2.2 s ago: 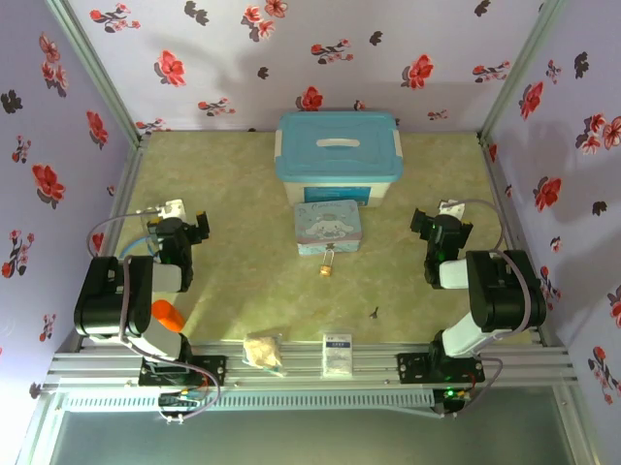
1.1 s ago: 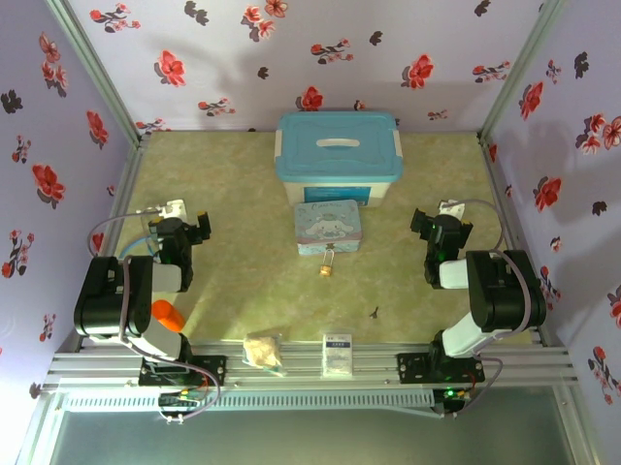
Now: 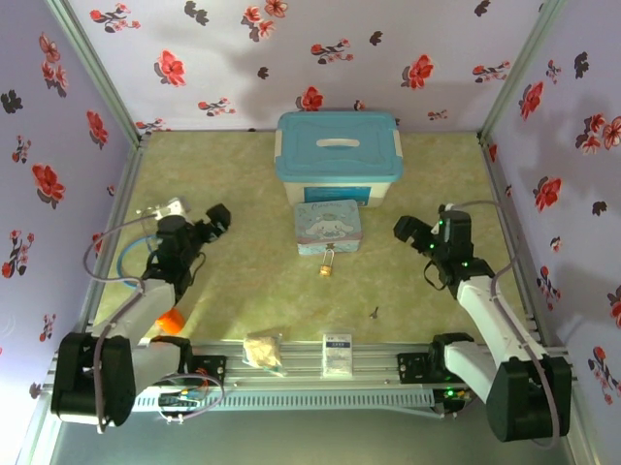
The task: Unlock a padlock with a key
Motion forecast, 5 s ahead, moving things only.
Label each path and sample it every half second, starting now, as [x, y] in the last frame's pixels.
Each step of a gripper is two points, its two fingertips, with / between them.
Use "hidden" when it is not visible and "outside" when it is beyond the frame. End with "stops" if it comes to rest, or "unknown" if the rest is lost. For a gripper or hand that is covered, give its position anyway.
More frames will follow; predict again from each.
robot's left gripper: [196, 220]/[221, 205] [261, 246]/[289, 240] [283, 264]/[311, 260] [285, 262]/[313, 257] [284, 263]/[311, 258] [285, 265]/[313, 260] [288, 265]/[316, 260] stops
robot's right gripper: [402, 226]/[430, 240] [373, 281]/[398, 286] [365, 306]/[385, 306] [368, 313]/[385, 313] [374, 314]/[387, 315] [378, 314]/[383, 315] [379, 313]/[381, 313] [378, 313]/[382, 314] [375, 315]/[384, 316] [383, 320]/[393, 320] [381, 317]/[396, 320]

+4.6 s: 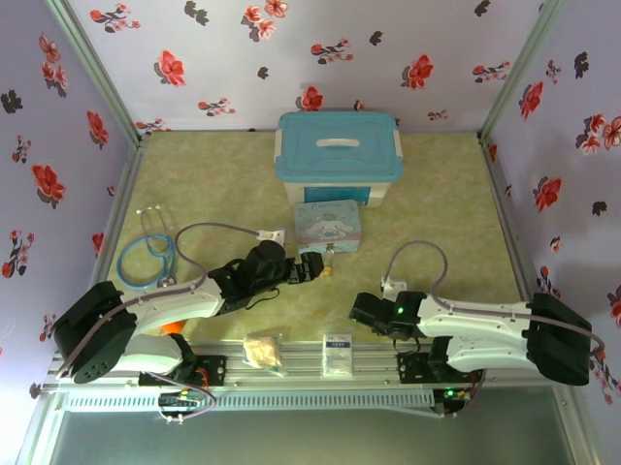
small metal key: hidden hidden hidden hidden hidden hidden hidden hidden hidden [299, 260] [304, 242]
robot's left gripper: [292, 261]/[320, 257] [291, 263]/[319, 258] [292, 263]/[320, 258] [292, 263]/[320, 259] [295, 262]/[323, 257] [302, 268]/[320, 254] [305, 263]/[300, 238] [301, 257]/[292, 238] [298, 254]/[295, 246] [297, 253]/[297, 252] [300, 236]/[300, 236]
robot's right gripper: [383, 319]/[395, 320] [383, 317]/[395, 320] [390, 321]/[396, 323] [392, 320]/[393, 320] [382, 308]/[382, 308] [342, 282]/[342, 282] [305, 262]/[305, 262] [293, 259]/[293, 259] [295, 262]/[295, 262] [302, 263]/[302, 263] [303, 258]/[328, 250]

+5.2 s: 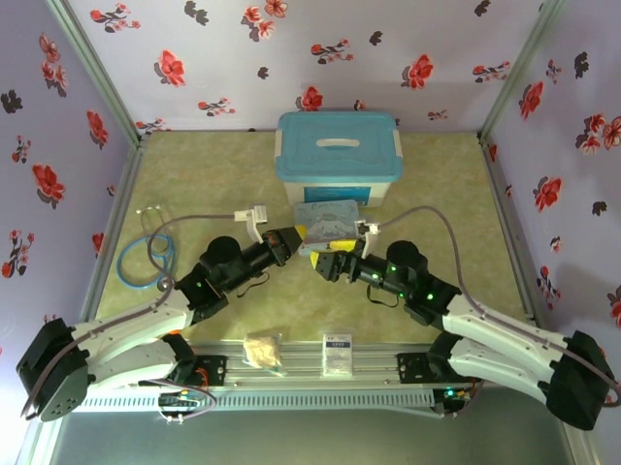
small metal key: [307, 230] [312, 240] [311, 237] [311, 236] [311, 239] [312, 242] [314, 244] [318, 248] [322, 251] [319, 250] [312, 249]
robot's left gripper: [303, 226]/[303, 226] [311, 234]/[311, 234] [311, 224]/[311, 224] [313, 221]/[313, 221] [312, 221]/[312, 221] [311, 221]/[311, 221] [287, 221]/[301, 221] [309, 243]/[320, 240] [310, 247]/[316, 242] [305, 250]/[312, 243] [305, 246]/[307, 242]
robot's right gripper: [313, 254]/[331, 245] [310, 257]/[316, 248] [309, 248]/[311, 243] [309, 243]/[310, 240] [309, 242]/[310, 239] [308, 240]/[308, 239] [328, 249]/[329, 249] [344, 248]/[344, 248] [334, 252]/[334, 252] [324, 249]/[324, 249] [313, 251]/[313, 251]

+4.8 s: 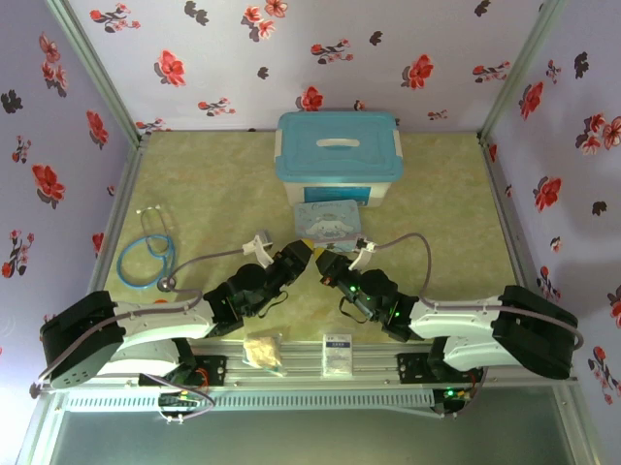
small metal key: [314, 248] [309, 250] [304, 252] [304, 242] [312, 251] [314, 255] [315, 257] [334, 260] [354, 263] [362, 264] [363, 267]
robot's left gripper: [306, 247]/[310, 241] [302, 245]/[302, 243] [297, 244]/[297, 244] [296, 230]/[296, 230] [317, 247]/[317, 247] [318, 247]/[318, 247] [319, 244]/[322, 245] [294, 236]/[311, 236] [307, 258]/[326, 260] [317, 260]/[335, 264] [320, 262]/[333, 265]
robot's right gripper: [319, 250]/[319, 250] [311, 251]/[311, 251] [308, 253]/[308, 253] [318, 249]/[328, 247] [311, 258]/[315, 254] [314, 258]/[315, 257] [317, 259]/[317, 259] [330, 259]/[330, 259] [359, 267]/[359, 267] [369, 269]/[369, 269] [369, 272]/[369, 272]

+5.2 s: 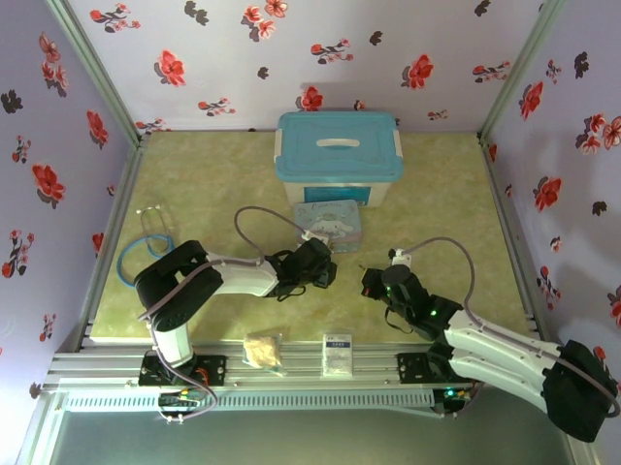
small metal key: [362, 268] [354, 270] [348, 271] [344, 276] [337, 276] [335, 275] [333, 272] [332, 269] [335, 266] stops
brass padlock: hidden [328, 265] [324, 263] [323, 260] [324, 260] [325, 259] [325, 258] [325, 257] [327, 254] stops
robot's left gripper: [321, 264]/[332, 267] [327, 265]/[334, 266] [328, 265]/[331, 265] [325, 264]/[327, 262] [326, 262]/[327, 260] [327, 262]/[329, 260] [328, 261]/[329, 259] [326, 259]/[327, 257] [330, 257]/[331, 255] stops
robot's right gripper: [368, 273]/[368, 273] [359, 275]/[359, 275] [352, 275]/[352, 275] [349, 282]/[349, 282] [338, 283]/[338, 283] [337, 279]/[337, 279] [336, 277]/[336, 277] [334, 274]/[334, 274] [337, 272]/[337, 272] stops

